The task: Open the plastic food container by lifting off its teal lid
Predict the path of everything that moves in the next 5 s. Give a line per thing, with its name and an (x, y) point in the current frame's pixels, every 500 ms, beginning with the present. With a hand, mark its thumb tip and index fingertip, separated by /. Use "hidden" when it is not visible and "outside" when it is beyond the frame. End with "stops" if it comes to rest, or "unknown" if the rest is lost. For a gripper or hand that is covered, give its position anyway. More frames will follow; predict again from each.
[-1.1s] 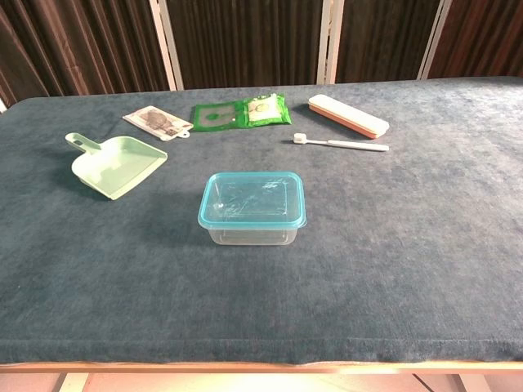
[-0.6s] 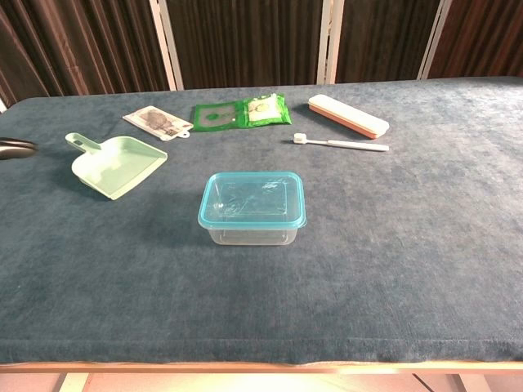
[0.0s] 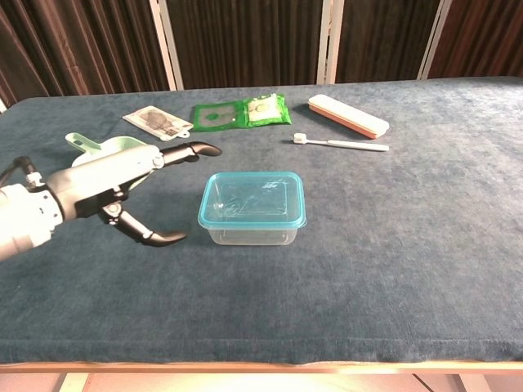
teal plastic lid: (253, 199) (253, 199) (253, 198) (253, 198) (262, 205) (278, 219) (287, 224) (294, 231) stops
clear plastic food container: (253, 212) (253, 212) (253, 211) (253, 210) (262, 218) (277, 232) (285, 237) (292, 244) stops
left robot hand: (186, 235)/(221, 152) (218, 235)/(247, 159) (237, 234)/(263, 163) (243, 232)/(268, 163) (253, 242)/(276, 169) (267, 257)/(292, 177) (275, 263)/(302, 179) (281, 270)/(308, 186) stops
right robot hand: outside outside outside outside outside outside (389, 273)/(360, 232) (361, 277)/(337, 239) (342, 282)/(326, 249) (335, 273)/(326, 245) (337, 268)/(328, 238)

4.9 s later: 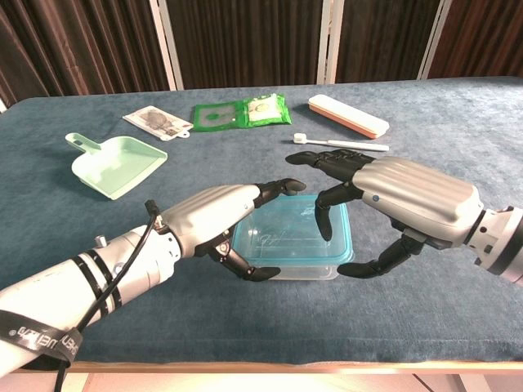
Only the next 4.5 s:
teal plastic lid: (293, 229) (294, 227) (294, 226) (295, 224) (296, 224) (306, 202) (334, 154) (389, 120) (430, 153) (428, 186)
clear plastic food container: (292, 243) (293, 240) (293, 245) (295, 251) (297, 257) (305, 256) (310, 250) stops
left robot hand: (281, 270)/(306, 187) (282, 270)/(307, 187) (282, 275)/(309, 191) (282, 281)/(311, 196) (283, 288)/(313, 198) (283, 279)/(316, 188) (267, 249)/(299, 158) (208, 231)/(239, 141) (135, 232)/(165, 145) (108, 231)/(136, 145)
right robot hand: (337, 269)/(328, 240) (337, 262)/(328, 231) (336, 251)/(328, 221) (329, 240)/(319, 217) (320, 231)/(314, 219) (325, 197)/(328, 190) (350, 151)/(353, 141) (401, 117)/(405, 107) (441, 148)/(423, 128) (446, 179)/(399, 140)

